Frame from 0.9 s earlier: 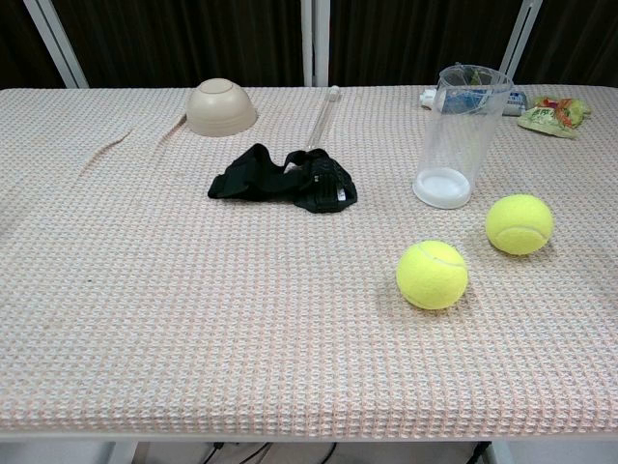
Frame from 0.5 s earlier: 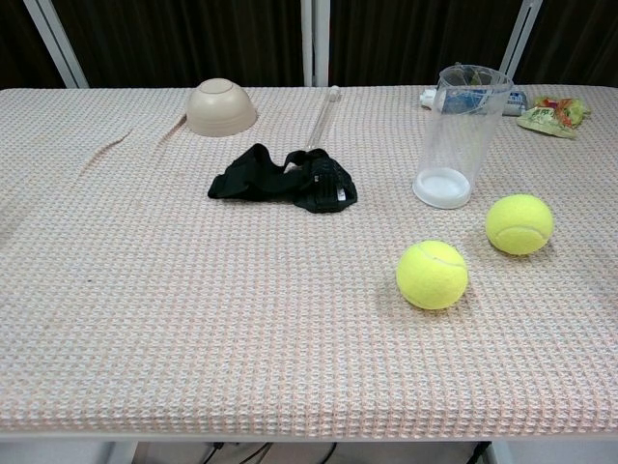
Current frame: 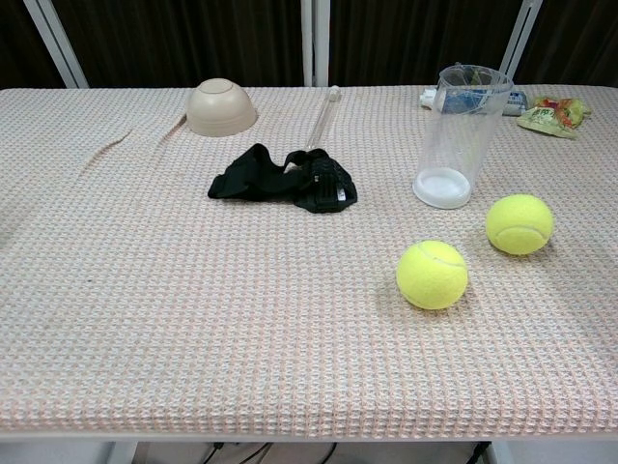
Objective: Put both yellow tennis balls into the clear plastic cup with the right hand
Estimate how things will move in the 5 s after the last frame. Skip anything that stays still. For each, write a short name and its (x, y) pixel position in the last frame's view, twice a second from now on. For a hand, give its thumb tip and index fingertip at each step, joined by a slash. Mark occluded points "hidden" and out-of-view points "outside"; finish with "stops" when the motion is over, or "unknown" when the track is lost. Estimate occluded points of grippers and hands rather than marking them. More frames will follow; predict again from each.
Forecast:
yellow tennis ball: (519, 224) (519, 224) (517, 223) (538, 173) (551, 70) (509, 35) (459, 157) (450, 172) stops
yellow tennis ball: (432, 275) (432, 275) (432, 275) (432, 275) (432, 275) (432, 275) (432, 275) (432, 275) (432, 275) (432, 275) (430, 243)
right robot hand: outside outside (536, 256)/(487, 188) (541, 207)/(503, 156) (546, 109)/(515, 52) (506, 74)/(483, 15) (499, 74)/(474, 2) (513, 196)/(429, 88) (511, 304)/(415, 215) (463, 310)/(385, 244) (449, 273)/(393, 222)

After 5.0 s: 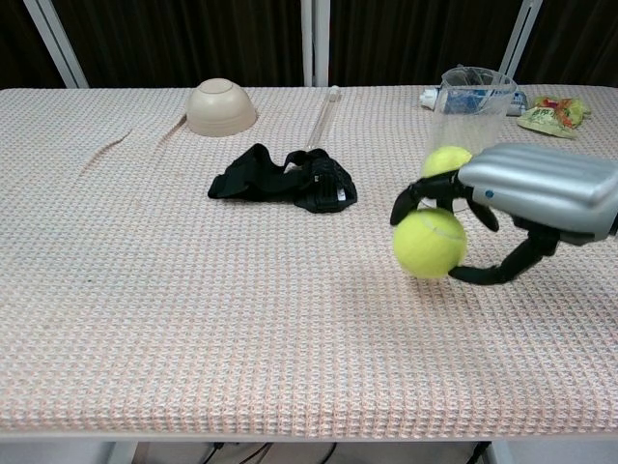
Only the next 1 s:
yellow tennis ball: (430, 243) (493, 16) (487, 61)
right robot hand: (449, 273)/(393, 222) (503, 47)/(460, 0) (516, 73)/(480, 0)

